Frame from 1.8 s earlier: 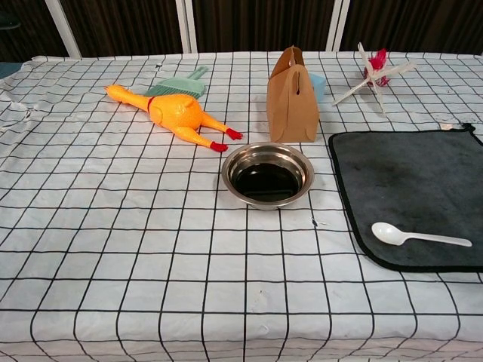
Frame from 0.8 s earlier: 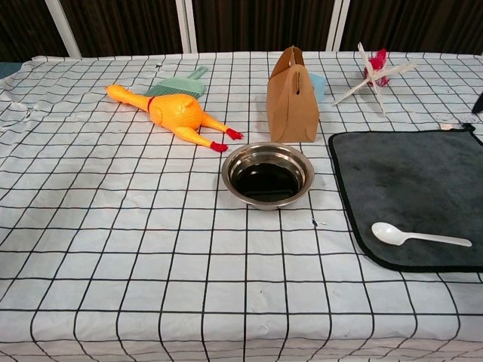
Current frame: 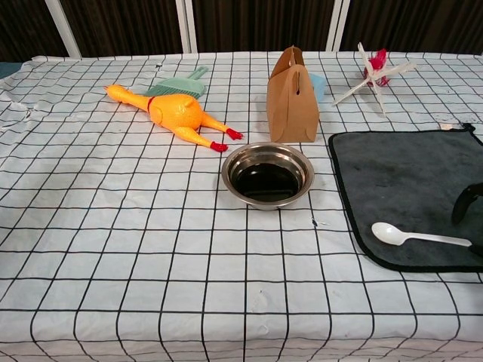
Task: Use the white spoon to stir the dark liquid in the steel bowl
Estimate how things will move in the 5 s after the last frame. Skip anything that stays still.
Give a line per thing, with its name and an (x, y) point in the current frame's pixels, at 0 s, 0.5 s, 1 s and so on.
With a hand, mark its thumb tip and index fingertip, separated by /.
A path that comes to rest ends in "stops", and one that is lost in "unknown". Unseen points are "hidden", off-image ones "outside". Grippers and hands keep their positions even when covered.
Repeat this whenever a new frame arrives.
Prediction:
white plastic spoon: (412, 236) (412, 236) (412, 236) (412, 235) (411, 228) (422, 167) (413, 80) (362, 35) (317, 59) (293, 105) (275, 144)
right robot hand: (471, 247)/(455, 222) (462, 244)/(454, 228) (456, 247)/(453, 235) (451, 247)/(451, 236) (452, 239)/(451, 229) (465, 174)/(464, 163) (463, 61)/(455, 51) (409, 7)/(394, 5) (358, 28)/(346, 20) (327, 74)/(317, 65) (305, 116)/(295, 107)

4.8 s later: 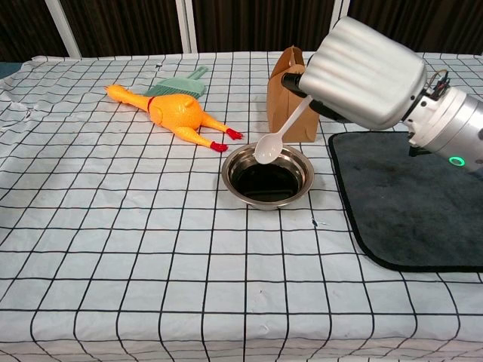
white plastic spoon: (281, 134) (269, 156) (268, 159) (285, 157) (291, 174) (267, 178) (266, 165) (272, 164) (283, 179) (274, 192) (253, 185)
steel bowl of dark liquid: (268, 176) (268, 176) (268, 176) (268, 176) (267, 176) (265, 178) (264, 181) (263, 181) (263, 181) (263, 184) (257, 192)
right robot hand: (311, 104)/(302, 94) (296, 130)/(286, 121) (293, 135)/(283, 125) (310, 133)/(300, 124) (317, 150)/(307, 140) (293, 157)/(284, 147) (292, 142)/(282, 133) (299, 142)/(289, 132) (311, 157)/(302, 147) (307, 173)/(297, 163) (282, 162)/(273, 152)

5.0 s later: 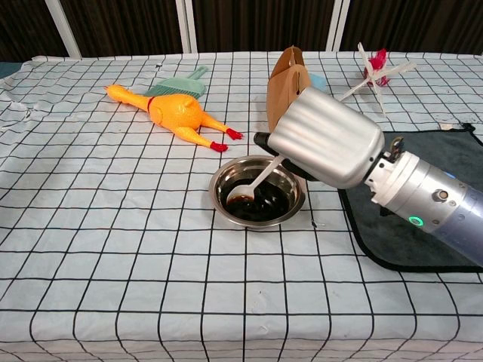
white plastic spoon: (253, 185) (259, 169) (279, 179) (280, 194) (261, 195) (251, 184) (265, 171) (282, 176) (282, 191) (268, 188) (262, 177)
right robot hand: (282, 162)/(273, 152) (290, 148)/(282, 138) (310, 156)/(303, 147) (312, 170)/(304, 160) (292, 170)/(284, 161) (279, 159)/(272, 150) (295, 149)/(288, 139) (313, 156)/(307, 146) (315, 169)/(308, 159) (300, 164)/(293, 154) (293, 154)/(286, 145)

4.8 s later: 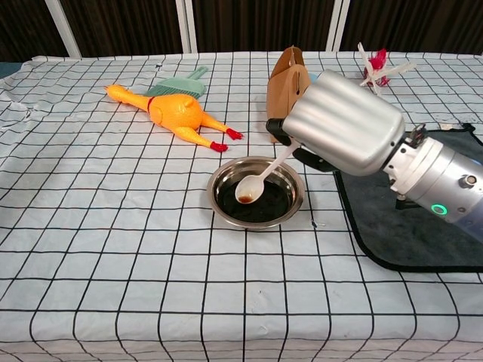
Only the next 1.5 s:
white plastic spoon: (263, 176) (260, 179) (263, 189) (263, 192)
right robot hand: (294, 152)/(288, 143) (291, 157)/(284, 148) (293, 158)/(274, 144) (338, 119)/(309, 82)

